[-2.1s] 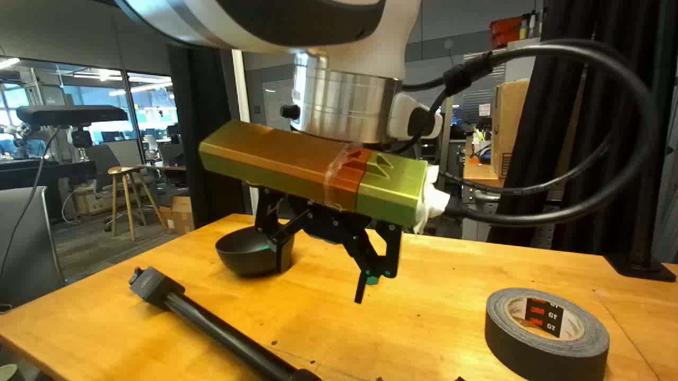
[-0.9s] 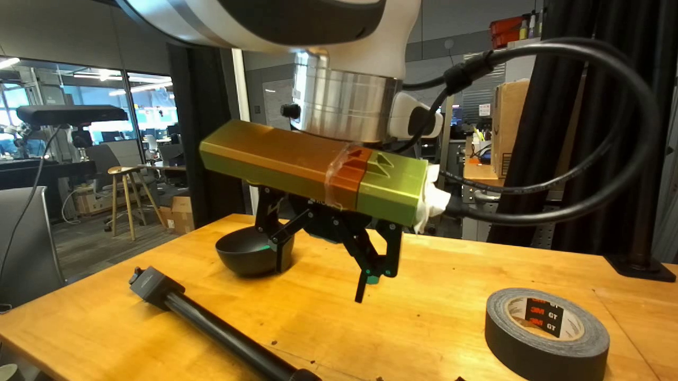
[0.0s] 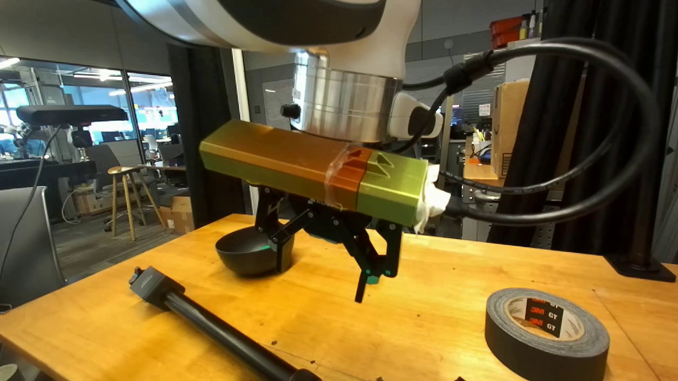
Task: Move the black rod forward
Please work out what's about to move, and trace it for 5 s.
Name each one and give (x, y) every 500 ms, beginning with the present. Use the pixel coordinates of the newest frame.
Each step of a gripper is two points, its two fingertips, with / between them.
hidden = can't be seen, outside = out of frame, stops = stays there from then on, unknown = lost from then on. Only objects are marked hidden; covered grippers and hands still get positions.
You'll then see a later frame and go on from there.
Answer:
gripper: (357, 297)/(285, 271) (357, 297)/(285, 271) (347, 304)/(273, 278) (301, 332)/(213, 307) (282, 321)/(190, 313) (262, 308)/(172, 314) (266, 293)/(188, 303) (278, 284)/(213, 294) (286, 289)/(223, 298) (278, 313)/(210, 323) (275, 329)/(204, 340)

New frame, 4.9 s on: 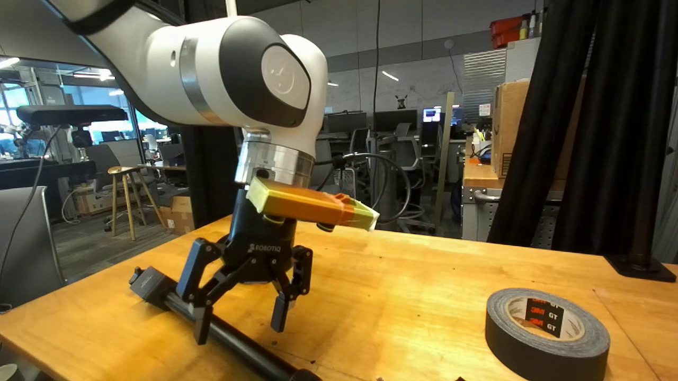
black rod with clamp: (233, 337) (233, 337) (233, 337) (233, 337) (233, 337) (233, 336) (242, 334) (272, 334) (302, 333) (323, 333) (344, 332)
black bowl: (254, 252) (254, 252) (254, 252) (254, 252) (254, 252) (254, 252) (255, 251) (257, 249) (259, 246) (267, 243) (274, 240)
gripper: (274, 329)/(204, 340) (270, 329)/(200, 338) (269, 345)/(200, 353) (278, 345)/(213, 353) (278, 350)/(215, 357) (264, 360)/(232, 364) (261, 360)/(235, 364) (279, 351)/(254, 354) (302, 337)/(280, 339) (315, 329)/(294, 332) (322, 325)/(302, 327)

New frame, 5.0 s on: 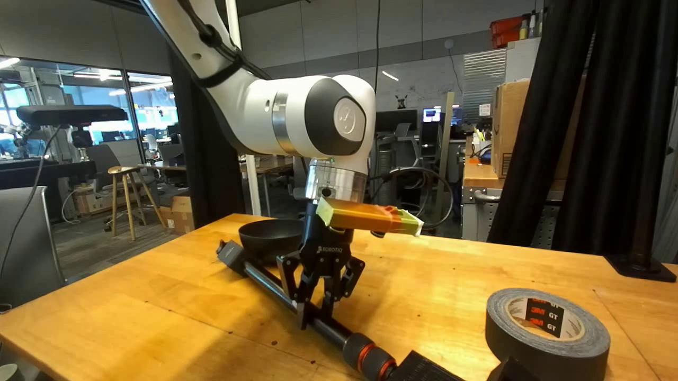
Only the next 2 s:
black rod with clamp: (344, 332) (360, 329) (373, 328) stops
black bowl: (274, 240) (284, 237) (292, 234) stops
gripper: (322, 325)/(302, 327) (334, 319)/(314, 321) (348, 316)/(329, 318) (357, 315)/(326, 318) (357, 315)/(326, 318)

